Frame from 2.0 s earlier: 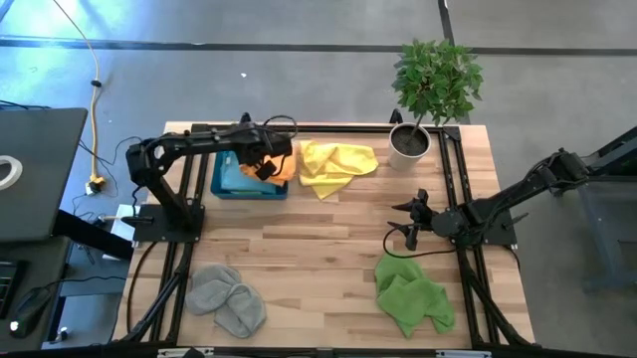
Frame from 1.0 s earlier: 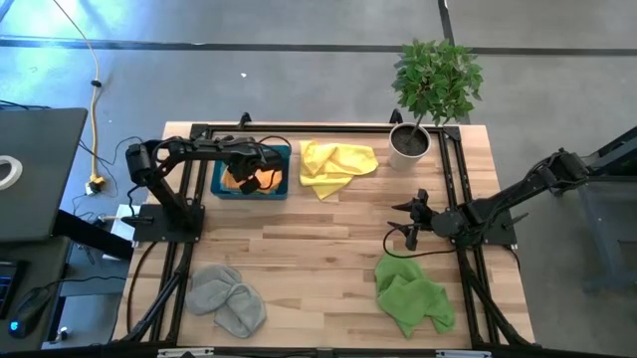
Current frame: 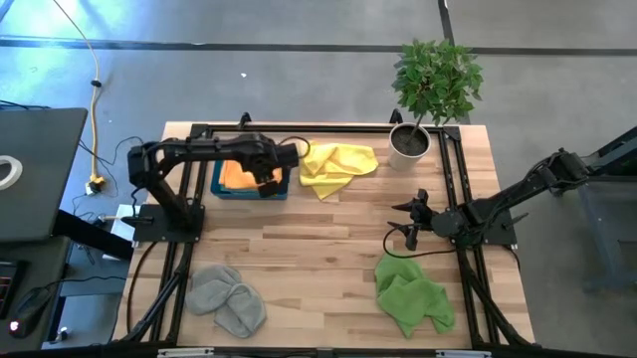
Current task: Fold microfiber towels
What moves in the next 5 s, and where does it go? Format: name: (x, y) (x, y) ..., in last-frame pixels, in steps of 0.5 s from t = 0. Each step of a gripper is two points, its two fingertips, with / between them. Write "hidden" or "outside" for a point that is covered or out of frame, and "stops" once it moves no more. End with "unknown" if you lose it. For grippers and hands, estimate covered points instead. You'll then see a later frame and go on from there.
yellow towel: (333, 166) (333, 166) (333, 166) (333, 166) (337, 189) (339, 219) (335, 237) stops
robot's left gripper: (258, 164)/(261, 172) (321, 175)/(323, 183) (326, 185)/(328, 193) (321, 188)/(324, 195) (321, 220)/(322, 227) (316, 253)/(315, 261) (314, 261)/(312, 270) (314, 260)/(313, 269) (309, 257)/(308, 266) stops
robot's right gripper: (387, 222)/(391, 208) (387, 222)/(391, 208) (388, 222)/(392, 208) (388, 222)/(392, 208) (388, 222)/(392, 208) (388, 222)/(392, 208) (388, 228)/(390, 214) (386, 228)/(389, 216) (387, 202)/(391, 193) (385, 204)/(391, 191) (366, 213)/(369, 195)

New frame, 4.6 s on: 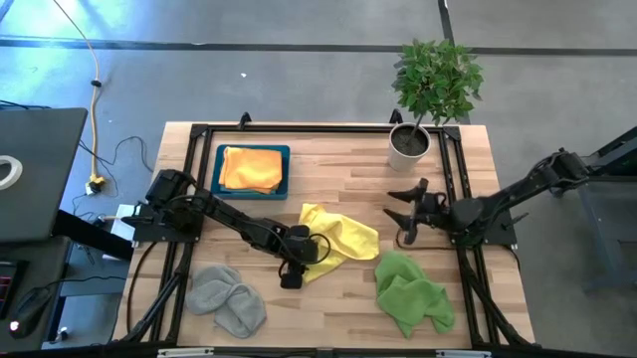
robot's left gripper: (308, 262)/(307, 270) (308, 261)/(307, 269) (306, 261)/(305, 269) (305, 262)/(304, 271) (305, 262)/(304, 271) (305, 262)/(304, 271) (305, 262)/(305, 271) (305, 264)/(304, 273) (304, 267)/(303, 275) (312, 268)/(310, 277) (325, 227)/(323, 235)
robot's right gripper: (383, 209)/(387, 194) (357, 213)/(361, 197) (342, 247)/(345, 232) (335, 256)/(336, 241) (334, 254)/(336, 244) (335, 248)/(335, 247) (348, 208)/(348, 208) (362, 184)/(362, 183) (357, 198)/(363, 191) (372, 221)/(376, 215) (372, 234)/(375, 230)

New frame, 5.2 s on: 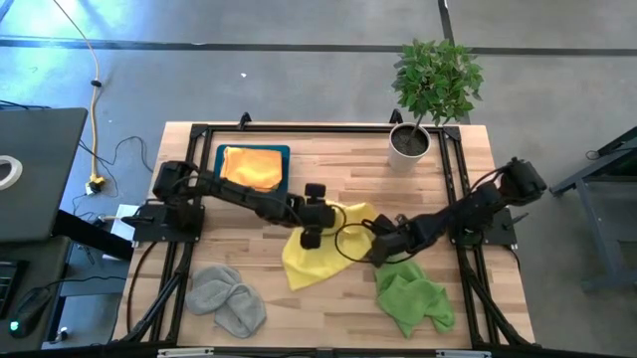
yellow towel: (327, 243) (324, 237) (325, 236) (326, 236) (327, 235) (329, 234) (337, 227) (338, 226) (340, 222) (340, 214) (339, 207)
robot's left gripper: (327, 212)/(326, 220) (308, 179)/(310, 186) (311, 236)/(309, 244) (295, 250)/(294, 259) (295, 251)/(294, 260) (295, 251)/(294, 260) (295, 251)/(294, 260) (296, 251)/(295, 260) (296, 239)/(295, 248) (292, 218)/(292, 226) (288, 246)/(286, 255)
robot's right gripper: (373, 244)/(376, 240) (376, 256)/(379, 252) (362, 253)/(364, 247) (336, 238)/(340, 230) (328, 234)/(333, 226) (333, 227)/(334, 226) (374, 193)/(375, 192) (367, 209)/(373, 202) (364, 221)/(369, 214) (367, 201)/(372, 194) (369, 230)/(373, 222)

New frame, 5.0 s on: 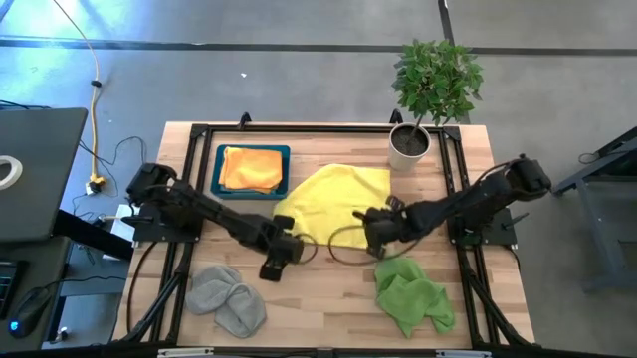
yellow towel: (339, 207) (339, 207) (339, 207) (339, 207) (339, 207) (339, 207) (339, 205) (338, 202) (329, 194) (327, 172) (338, 215)
robot's left gripper: (288, 246)/(286, 255) (283, 238)/(281, 247) (276, 236)/(274, 244) (276, 234)/(275, 241) (275, 237)/(275, 237) (275, 237)/(275, 238) (276, 240)/(276, 240) (272, 219)/(272, 219) (275, 174)/(275, 174) (270, 159)/(270, 159) (276, 239)/(276, 239)
robot's right gripper: (369, 230)/(373, 222) (384, 242)/(387, 234) (377, 242)/(380, 234) (374, 248)/(377, 240) (376, 250)/(378, 241) (378, 245)/(379, 241) (381, 237)/(381, 237) (389, 214)/(389, 214) (380, 172)/(380, 172) (380, 154)/(380, 154) (394, 236)/(394, 236)

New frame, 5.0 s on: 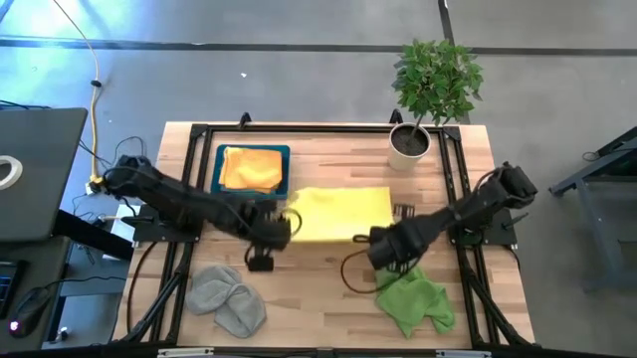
yellow towel: (338, 215) (334, 229) (332, 231) (334, 225) (334, 222) (334, 222) (333, 222) (333, 222) (335, 226) stops
robot's left gripper: (276, 239)/(276, 239) (281, 274)/(281, 274) (286, 226)/(286, 226) (284, 207)/(284, 207) (282, 200)/(282, 200) (280, 194)/(281, 199) (283, 214)/(283, 222) (279, 223)/(280, 230) (284, 241)/(285, 249) (288, 244)/(288, 251) (296, 237)/(295, 245)
robot's right gripper: (394, 236)/(394, 236) (387, 255)/(387, 255) (385, 219)/(385, 219) (382, 207)/(382, 207) (378, 198)/(378, 198) (384, 199)/(387, 190) (392, 208)/(394, 200) (382, 214)/(388, 208) (385, 212)/(395, 207) (382, 216)/(391, 210) (384, 215)/(386, 214)

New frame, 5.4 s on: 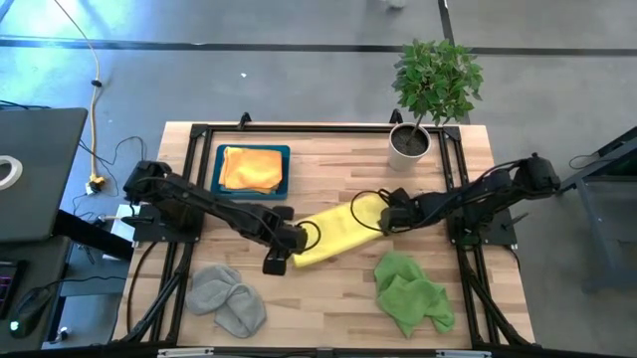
yellow towel: (342, 228) (359, 226) (356, 228) (349, 230) (344, 232) stops
robot's left gripper: (289, 241)/(288, 249) (286, 242)/(285, 250) (271, 243)/(270, 252) (260, 243)/(258, 252) (257, 247)/(256, 257) (257, 247)/(256, 257) (266, 249)/(265, 258) (299, 252)/(295, 260) (321, 241)/(317, 248) (321, 243)/(320, 245) (317, 239)/(317, 239)
robot's right gripper: (397, 213)/(397, 213) (417, 202)/(417, 202) (378, 217)/(379, 217) (342, 231)/(342, 231) (325, 242)/(325, 242) (331, 238)/(336, 229) (364, 223)/(366, 213) (382, 229)/(387, 221) (391, 227)/(396, 220) (396, 235)/(400, 226) (397, 239)/(401, 231)

